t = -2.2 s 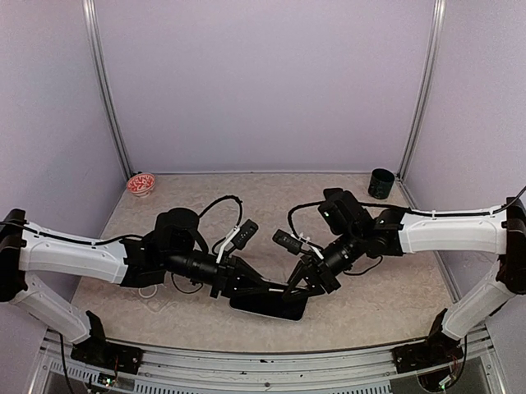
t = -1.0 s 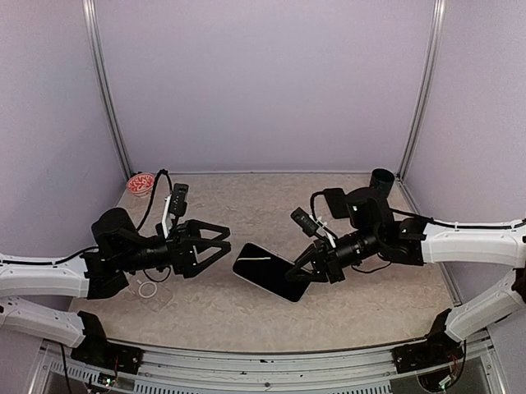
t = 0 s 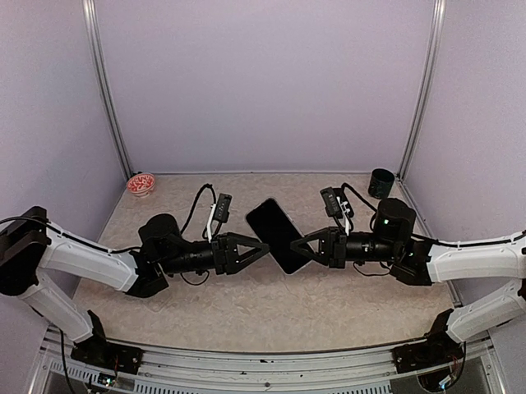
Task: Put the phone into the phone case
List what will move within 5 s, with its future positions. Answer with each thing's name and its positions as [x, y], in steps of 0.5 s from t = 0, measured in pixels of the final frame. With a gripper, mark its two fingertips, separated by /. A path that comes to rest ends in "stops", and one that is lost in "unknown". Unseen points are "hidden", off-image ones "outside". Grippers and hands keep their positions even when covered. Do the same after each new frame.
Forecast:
black phone in clear case: [279, 236] [279, 237] [282, 240] [284, 249] [281, 254] [281, 252] [287, 251] [294, 235] [301, 230] stops
robot's left gripper: [265, 244]/[268, 248] [270, 247]/[271, 247] [271, 245]/[272, 246] [273, 259]/[274, 259] [270, 260]/[271, 261] [261, 251]/[259, 255] [256, 242]/[255, 249] [284, 259]/[285, 265] [300, 264]/[300, 265] [301, 264]/[302, 266] [286, 258]/[293, 260]
robot's right gripper: [291, 245]/[292, 244] [290, 247]/[291, 246] [290, 246]/[291, 244] [287, 258]/[289, 254] [287, 259]/[287, 258] [289, 256]/[288, 255] [292, 255]/[291, 254] [298, 240]/[298, 239] [304, 235]/[305, 234] stops

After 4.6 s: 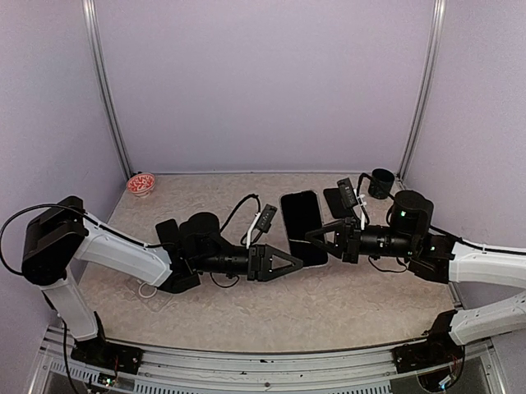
black phone in clear case: [304, 229] [304, 232] [315, 232] [334, 236] [342, 242] [348, 241] [350, 236] stops
robot's left gripper: [299, 263]/[302, 264] [282, 255]/[289, 258] [262, 247]/[270, 250] [256, 247]/[265, 250] [254, 251]/[263, 255] [254, 252]/[262, 254] [252, 256]/[261, 258] stops
robot's right gripper: [307, 235]/[307, 234] [305, 239]/[306, 238] [319, 232]/[320, 232] [337, 241]/[338, 241] [345, 245]/[346, 246] [347, 240]/[348, 241] [351, 237]/[352, 238] stops

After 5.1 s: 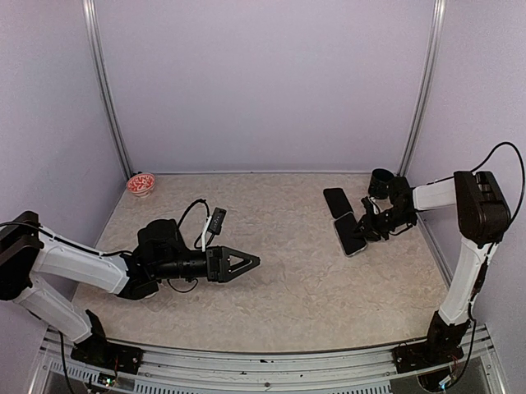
robot's left gripper: [249, 258]/[258, 261] [249, 258]/[258, 261] [249, 258]/[258, 260] [249, 258]/[258, 260] [217, 228]/[234, 225] [163, 227]/[186, 212] [130, 251]/[157, 235] [130, 271]/[154, 258] [150, 279]/[167, 271] [161, 276]/[164, 274] [166, 277]/[166, 277]
robot's right gripper: [353, 235]/[356, 237] [356, 235]/[362, 238] [355, 233]/[363, 237] [359, 232]/[368, 235] [359, 213]/[384, 215] [340, 204]/[360, 199] [318, 217]/[338, 209] [312, 218]/[332, 210] [311, 219]/[331, 211] [312, 218]/[333, 210] [315, 214]/[336, 205]

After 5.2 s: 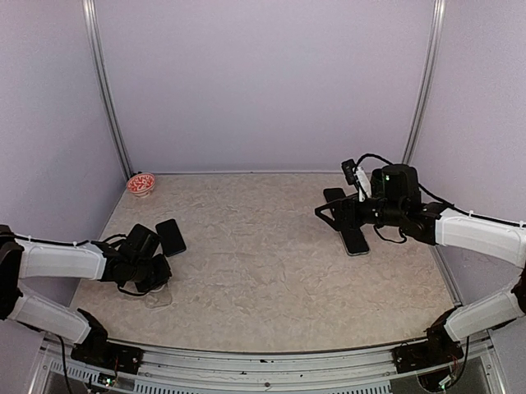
clear phone case with white ring: [156, 285] [172, 262] [206, 230] [230, 229] stops
black phone with blue edge: [170, 237] [170, 237] [170, 237] [170, 237] [170, 237] [170, 237] [170, 237] [170, 237] [170, 237] [172, 241] [181, 255]
robot's left gripper: [166, 277]/[167, 277] [182, 250]/[183, 250] [214, 218]/[214, 218] [236, 219]/[237, 217] [232, 225]/[244, 211] [171, 182]/[191, 162] [155, 213]/[181, 201] [153, 225]/[177, 217] [153, 229]/[177, 219] [157, 231]/[178, 224] [161, 242]/[181, 233]

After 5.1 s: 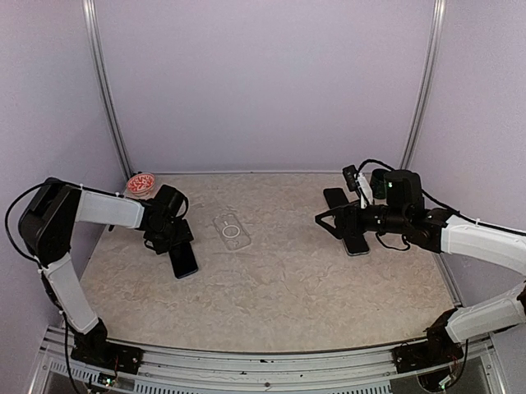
black phone with blue edge: [182, 257] [213, 275] [227, 278] [237, 282] [239, 282] [239, 282] [239, 282] [239, 283] [241, 284] stops
robot's left gripper: [168, 249]/[188, 240] [208, 267]/[229, 256] [212, 268]/[234, 257] [220, 271]/[244, 259] [213, 274]/[239, 260] [177, 258]/[203, 239] [165, 256]/[190, 236] [163, 255]/[189, 235] [165, 257]/[191, 239] [164, 263]/[191, 246] [164, 266]/[190, 249]
robot's right gripper: [316, 219]/[337, 211] [305, 234]/[324, 222] [293, 251]/[312, 234] [288, 253]/[308, 234] [270, 270]/[293, 249] [237, 288]/[267, 271] [221, 288]/[252, 274] [225, 289]/[251, 278] [229, 291]/[252, 278] [231, 298]/[255, 279] [233, 296]/[255, 279]

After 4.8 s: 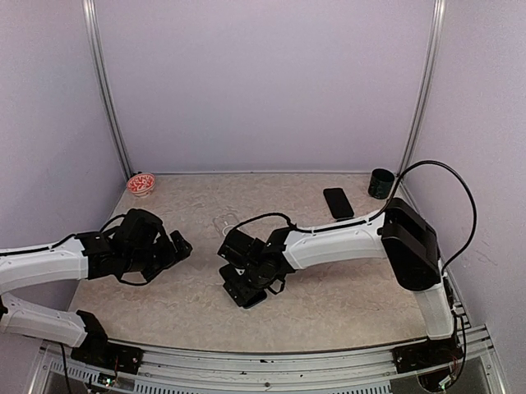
black phone with blue edge: [243, 286] [242, 286] [246, 288] [247, 289] [247, 288] [245, 295] [242, 308] stops
robot's left gripper: [164, 264]/[190, 247] [163, 268]/[190, 250] [172, 271]/[198, 255] [187, 273]/[212, 257] [202, 275]/[224, 261] [218, 273]/[235, 261] [230, 278]/[244, 267] [216, 264]/[230, 252] [205, 279]/[219, 268] stops
robot's right gripper: [234, 297]/[258, 279] [234, 295]/[254, 279] [239, 298]/[257, 280] [242, 300]/[259, 281] [243, 299]/[260, 279] [244, 303]/[259, 283] [236, 299]/[252, 277] [233, 313]/[250, 282] [231, 321]/[246, 290] [228, 319]/[242, 288] [227, 319]/[240, 292]

